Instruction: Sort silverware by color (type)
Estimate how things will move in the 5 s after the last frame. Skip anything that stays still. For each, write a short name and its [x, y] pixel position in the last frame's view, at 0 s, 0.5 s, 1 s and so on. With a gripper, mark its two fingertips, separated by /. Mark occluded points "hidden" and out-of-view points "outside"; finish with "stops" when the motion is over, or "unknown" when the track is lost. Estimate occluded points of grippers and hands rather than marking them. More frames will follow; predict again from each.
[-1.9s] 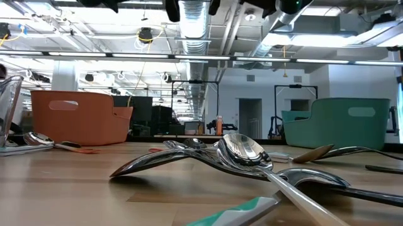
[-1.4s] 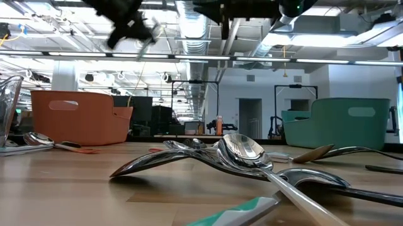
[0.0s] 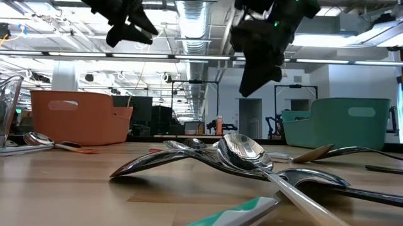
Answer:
wooden spoon with blue-white handle: [255, 154] [255, 154] [254, 154] [247, 126] [238, 85] hidden hidden hidden hidden hidden hidden
metal spoon with red-white handle: [179, 148] [181, 148] [185, 148] [188, 149] hidden [252, 147] stops
robot's left gripper: [152, 43]/[157, 35] [147, 34]/[149, 23] [130, 44]/[133, 35] [130, 42]/[134, 32] [135, 26]/[140, 14] outside outside outside outside outside outside
robot's right gripper: [242, 94]/[245, 98] [235, 139]/[239, 141] [236, 159]/[239, 159] [231, 139]/[232, 140] [211, 51]/[212, 53] outside outside outside outside outside outside

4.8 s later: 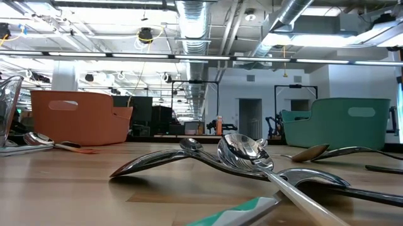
wooden spoon with blue-white handle: hidden hidden hidden hidden hidden hidden [37, 18] [30, 23] [42, 40] [82, 68] [114, 90]
robot's left gripper: outside outside outside outside [158, 6]/[158, 5] [107, 34]/[107, 33] [10, 25]/[11, 24] outside [70, 56]/[71, 56] [115, 75]/[116, 74] [120, 86]/[120, 85]
robot's right gripper: outside outside outside outside outside/[202, 10] [215, 28]/[217, 35] [220, 39]/[221, 45] [219, 40]/[221, 46] [219, 38]/[220, 44] stops

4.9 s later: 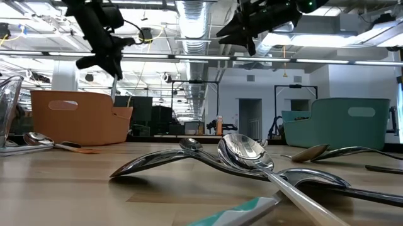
metal spoon with red-white handle: [252, 147] [252, 147] [252, 147] [252, 147] [252, 147] [252, 147] [252, 147] [252, 147] [252, 147] [252, 147] [262, 149]
robot's left gripper: [121, 79]/[121, 79] [96, 103]/[104, 102] [124, 60]/[133, 53] outside outside outside outside [142, 19]/[143, 13] [126, 27]/[127, 20] [123, 32]/[124, 27] [123, 34]/[125, 29]
robot's right gripper: [217, 36]/[219, 43] [219, 43]/[223, 50] [222, 45]/[226, 53] [220, 30]/[221, 41] [226, 39]/[228, 50] [227, 43]/[230, 55] [223, 44]/[231, 55] [257, 57]/[271, 66] [253, 117]/[268, 121] [250, 146]/[262, 147] [255, 154]/[260, 154]

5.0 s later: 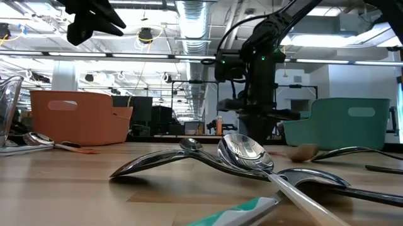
metal spoon with red-white handle: [262, 149] [235, 94] [208, 38] [198, 16] hidden hidden hidden hidden hidden hidden hidden
robot's left gripper: [123, 34]/[125, 29] [125, 39]/[127, 33] [157, 27]/[161, 13] [176, 9]/outside [188, 2]/outside [173, 14]/[173, 14] [68, 25]/[68, 25] outside outside outside [4, 36]/[6, 19]
robot's right gripper: [255, 154]/[260, 154] [226, 120]/[227, 120] [200, 35]/[200, 35] [199, 15]/[199, 15] [199, 16]/[199, 16] [199, 16]/[200, 22] [211, 42]/[213, 48] [191, 61]/[193, 67] [127, 72]/[132, 78] [78, 110]/[94, 116] [63, 119]/[76, 119]

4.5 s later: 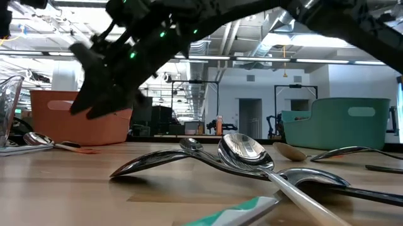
metal spoon with orange-white handle: [58, 144] [56, 144] [55, 144] [73, 116] [105, 69] [128, 25] [135, 2] [135, 3] [129, 5] [57, 24] hidden
robot's left gripper: outside [4, 36]/[6, 19] [2, 38]/[5, 22] [13, 42]/[17, 27] [48, 42]/[55, 29] [96, 14]/outside [109, 2]/outside outside outside [79, 27]/[79, 27] outside
robot's right gripper: [78, 110]/[94, 116] [63, 119]/[76, 119] [68, 158]/[80, 154] [94, 139]/[95, 139] [125, 77]/[125, 77] [137, 18]/[137, 18] outside outside outside [144, 1]/[142, 12] [153, 6]/[152, 14]

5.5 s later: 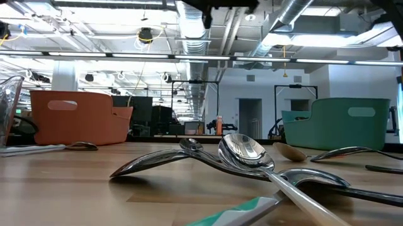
wooden spoon with orange-white handle: [302, 154] [302, 154] [302, 154] [302, 154] [302, 154] [302, 154] [302, 154] [302, 154] [302, 154] [305, 153] [318, 149]
small all-metal spoon: [200, 149] [200, 149] [200, 149] [200, 149] [200, 149] [200, 149] [199, 142] [199, 149] [199, 150] [206, 136] [236, 73]
robot's left gripper: outside outside outside [92, 7]/outside [121, 33]/[125, 25] [105, 43]/[108, 36] [100, 44]/[102, 37] [108, 47]/[111, 42] [104, 49]/[107, 43] [106, 52]/[109, 47] [110, 55]/[113, 50]
robot's right gripper: outside [199, 13]/[199, 20] [202, 13]/[202, 19] [206, 32]/[206, 40] [201, 75]/[205, 81] [191, 127]/[203, 133] [190, 155]/[197, 158] [194, 117]/[196, 119] [176, 134]/[180, 140] [185, 150]/[186, 151] [204, 72]/[204, 72]

